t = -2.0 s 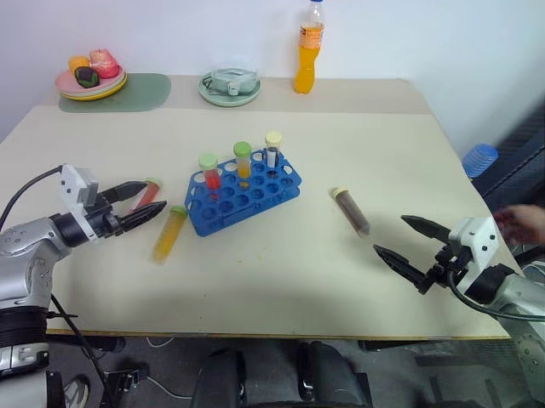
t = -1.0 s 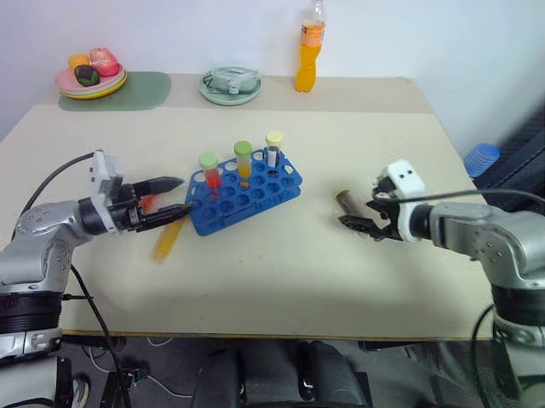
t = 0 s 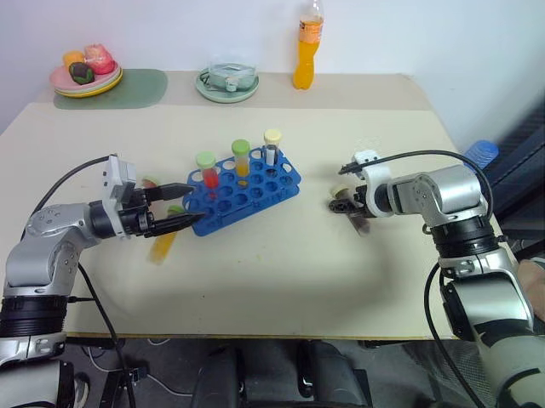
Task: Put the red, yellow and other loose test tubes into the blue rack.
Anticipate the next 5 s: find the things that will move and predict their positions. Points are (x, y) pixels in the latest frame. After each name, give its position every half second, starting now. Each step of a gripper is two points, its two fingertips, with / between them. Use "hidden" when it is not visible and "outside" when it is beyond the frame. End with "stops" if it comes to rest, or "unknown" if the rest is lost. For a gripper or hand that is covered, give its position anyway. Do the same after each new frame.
brown test tube with cream cap: (351, 212) (353, 206) (326, 188) (300, 170) (278, 156) (276, 156) (274, 156) (278, 171) (284, 170) stops
yellow test tube with green cap: (166, 234) (166, 234) (164, 235) (161, 237) (158, 238) (157, 239) (155, 240) (155, 240) (163, 235) stops
red test tube with light green cap: (141, 201) (141, 201) (138, 202) (136, 203) (133, 204) (131, 205) (129, 206) (129, 206) (137, 203) (139, 203) (142, 202)
left gripper: (195, 188)/(206, 214) (197, 190)/(208, 216) (186, 186)/(199, 212) (176, 182)/(191, 208) (165, 179)/(182, 205) (162, 180)/(179, 205) (158, 181)/(176, 205) (159, 185)/(178, 208) (125, 192)/(152, 202) (132, 205)/(157, 213) (147, 215)/(166, 222)
right gripper: (353, 195)/(330, 206) (354, 195)/(340, 202) (329, 176)/(314, 183) (304, 156)/(287, 163) (283, 140)/(265, 147) (281, 141)/(264, 147) (280, 141)/(263, 147) (287, 149)/(261, 165) (318, 194)/(301, 218) (327, 198)/(314, 229) (326, 203)/(317, 239)

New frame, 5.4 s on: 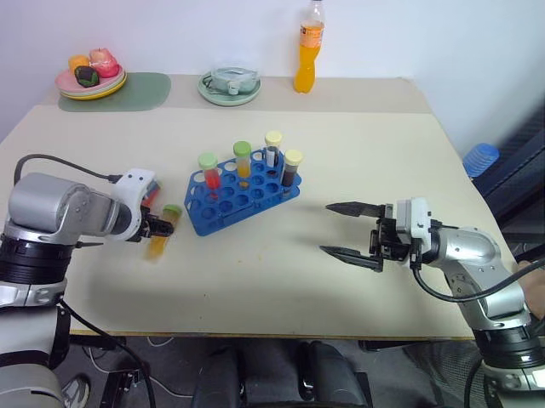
yellow test tube with green cap: (163, 232) (150, 237) (160, 209) (198, 190) (241, 176) (262, 173) (265, 177) (260, 184) stops
left gripper: (158, 223)/(174, 229) (147, 229)/(162, 235) (156, 202)/(173, 211) (193, 183)/(210, 193) (236, 168)/(251, 179) (256, 165)/(272, 175) (259, 169)/(275, 179) (258, 158)/(280, 184) (177, 111)/(210, 121) (137, 157)/(156, 162) (137, 177)/(152, 184)
right gripper: (325, 207)/(319, 247) (326, 202)/(320, 243) (325, 200)/(319, 239) (333, 198)/(326, 236) (344, 196)/(335, 233) (348, 195)/(337, 232) (350, 195)/(338, 233) (350, 195)/(337, 232) (344, 191)/(332, 229) (332, 188)/(322, 226) (329, 187)/(318, 225)

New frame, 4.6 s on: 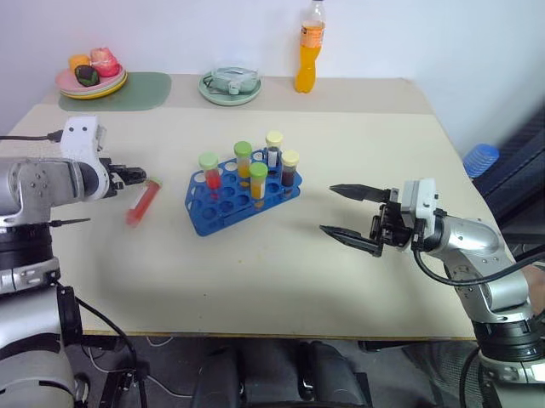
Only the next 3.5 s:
red test tube with light green cap: (144, 201) (146, 201) (145, 201) (140, 218) (185, 189) (226, 176) (236, 185) (238, 185)
left gripper: (132, 171)/(146, 176) (139, 178)/(153, 186) (144, 189)/(158, 195) (142, 202)/(158, 208) (181, 172)/(201, 182) (218, 160)/(240, 168) (231, 169)/(250, 179) (232, 170)/(253, 178)
right gripper: (330, 187)/(319, 226) (329, 187)/(318, 224) (335, 191)/(323, 229) (328, 184)/(318, 223) (330, 188)/(320, 226) (347, 196)/(333, 233) stops

